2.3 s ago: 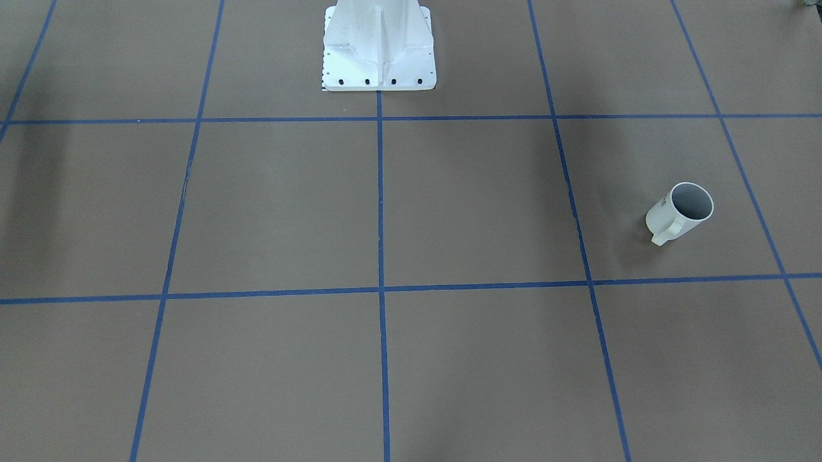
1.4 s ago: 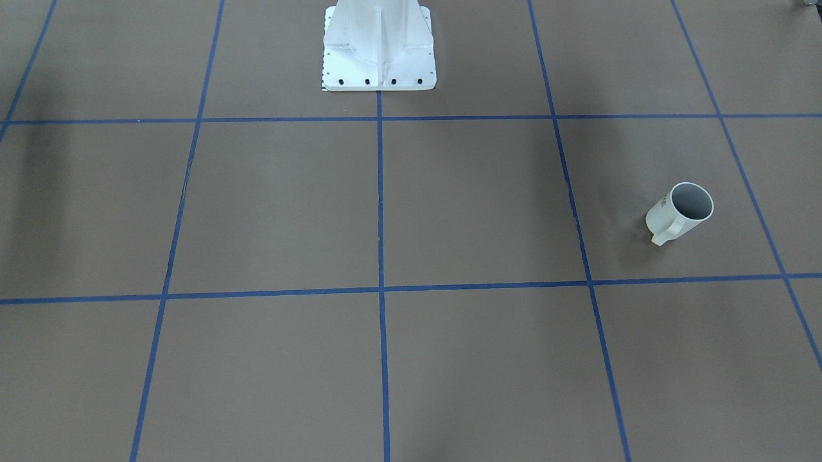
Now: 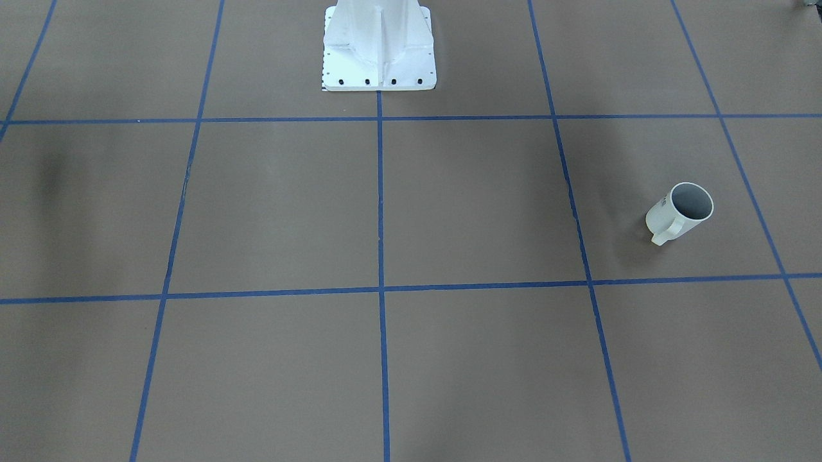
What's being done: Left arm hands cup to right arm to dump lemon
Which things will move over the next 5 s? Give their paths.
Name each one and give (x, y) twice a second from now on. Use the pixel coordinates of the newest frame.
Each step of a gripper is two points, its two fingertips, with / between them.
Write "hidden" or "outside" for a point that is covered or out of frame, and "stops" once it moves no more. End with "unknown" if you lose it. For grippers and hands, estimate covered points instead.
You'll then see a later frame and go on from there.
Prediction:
white mug: (678, 213) (678, 213) (678, 213) (678, 213) (678, 213) (678, 213) (675, 214) (672, 215) (666, 219) (643, 235) (579, 239)
robot's left gripper: outside (799, 204)/(748, 192) (737, 208)/(692, 205) (740, 203)/(695, 201) (732, 203)/(688, 199) (722, 210)/(687, 206) (702, 211)/(700, 211) (698, 208)/(697, 208) (698, 219)/(696, 219) (673, 231)/(672, 231) (608, 234)/(606, 234)
robot's right gripper: outside (38, 216)/outside (73, 222)/(7, 245) (74, 222)/(8, 245) (75, 223)/(8, 246) (75, 222)/(9, 246) (75, 223)/(9, 246) (80, 222)/(13, 249) (116, 235)/(52, 274) (198, 250)/(136, 291) (293, 247)/(235, 281)

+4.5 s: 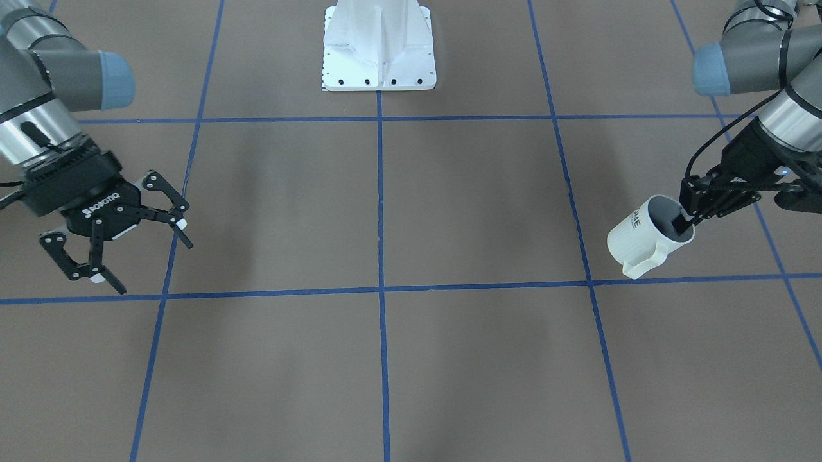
white mug: (649, 235) (584, 238) (519, 242) (460, 245) (444, 240) (428, 236) (415, 231) (410, 228) (405, 223) (401, 218) (398, 214)
robot's left gripper: (676, 230)/(675, 230) (614, 234)/(613, 235) (550, 234)/(549, 234) (484, 228)/(483, 229) (462, 229)/(460, 229) (450, 222)/(449, 222) (439, 215)/(438, 215) (434, 211)/(433, 212) (431, 209)/(430, 210) (424, 202)/(423, 202) (422, 199)/(421, 200)
robot's right gripper: (190, 249)/(129, 290) (286, 248)/(228, 283) (359, 239)/(307, 270) (397, 230)/(353, 258) (416, 215)/(376, 242) (417, 213)/(376, 240) (417, 213)/(376, 240) (417, 213)/(376, 240) (413, 217)/(371, 242) stops

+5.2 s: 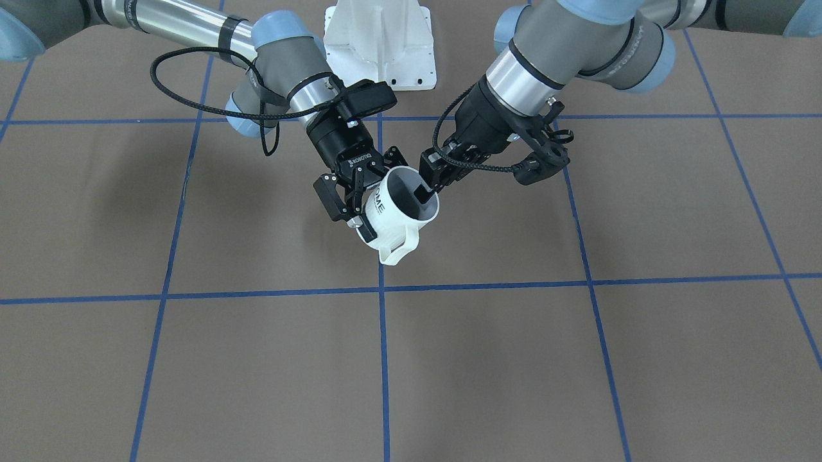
white mug: (397, 213) (375, 218) (354, 224) (325, 226) (240, 204) (152, 180) (59, 151) hidden hidden hidden hidden
yellow-green lemon slice: hidden hidden hidden (326, 230) (248, 207) (162, 181) (65, 148) hidden hidden hidden hidden
robot's left gripper: (422, 198)/(420, 199) (441, 191)/(416, 194) (534, 201)/(493, 202) (641, 228)/(597, 219) (768, 241)/(712, 225) outside/(775, 213) outside/(782, 205) stops
robot's right gripper: (413, 218)/(375, 240) (409, 219)/(370, 241) (393, 224)/(349, 248) (358, 235)/(307, 259) (292, 220)/(233, 244) (198, 180)/(137, 200) (102, 149)/(46, 169) (12, 140)/outside outside outside outside

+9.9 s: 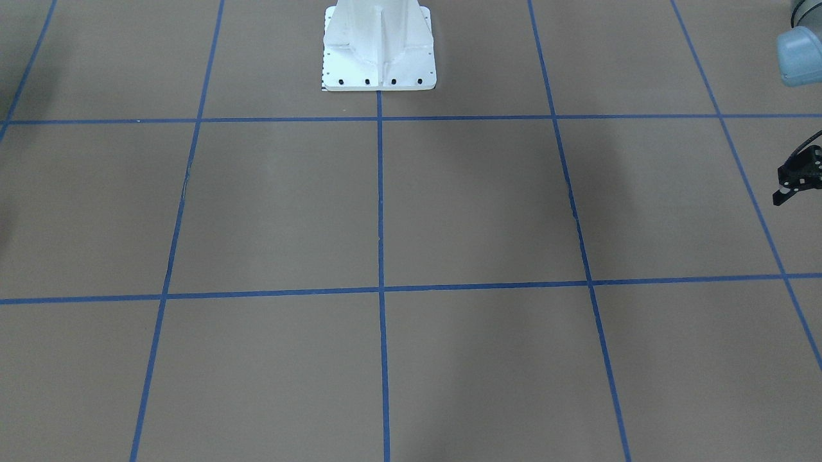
white mug: hidden hidden hidden (19, 284) (138, 283) (258, 282) (350, 279) (357, 270) (364, 261) (369, 255) (369, 255)
robot's left gripper: outside/(776, 202) outside/(775, 202) outside/(770, 204) (790, 210)/(738, 200) (690, 207)/(643, 199) (612, 209)/(564, 201) (526, 214)/(474, 212) (439, 226)/(388, 228) (425, 233)/(380, 236) (410, 237)/(389, 239) (408, 237)/(390, 239)
robot's right gripper: outside outside outside (50, 283)/outside (224, 295)/(165, 319) (323, 290)/(270, 311) (375, 285)/(325, 301) (387, 273)/(338, 288) (389, 267)/(340, 281) stops

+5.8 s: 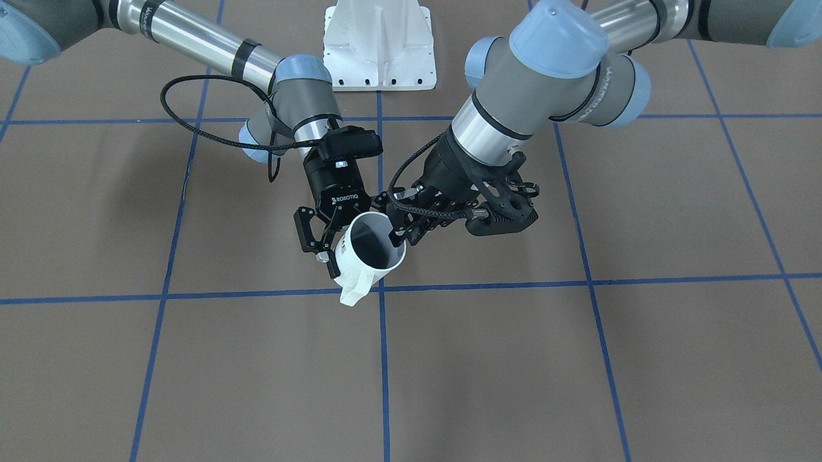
white mug: (369, 254) (369, 254) (369, 255) (368, 257) (366, 259) (366, 262) (370, 264) (374, 267) (390, 274) (417, 284) (438, 293)
robot's left gripper: (408, 240)/(393, 242) (408, 242)/(393, 243) (405, 243)/(394, 244) (402, 246)/(399, 246) (403, 247)/(401, 248) (402, 249)/(400, 250) (402, 250)/(401, 251) (408, 254)/(406, 254) (416, 258)/(414, 259) (442, 273)/(440, 273) (479, 281)/(478, 281)
robot's right gripper: (387, 265)/(339, 279) (388, 265)/(339, 278) (387, 265)/(340, 278) (386, 265)/(339, 278) (383, 262)/(330, 274) (376, 251)/(324, 260) (379, 212)/(329, 219) (372, 203)/(318, 209) (349, 249)/(288, 264) (325, 271)/(259, 289) (289, 286)/(220, 304)

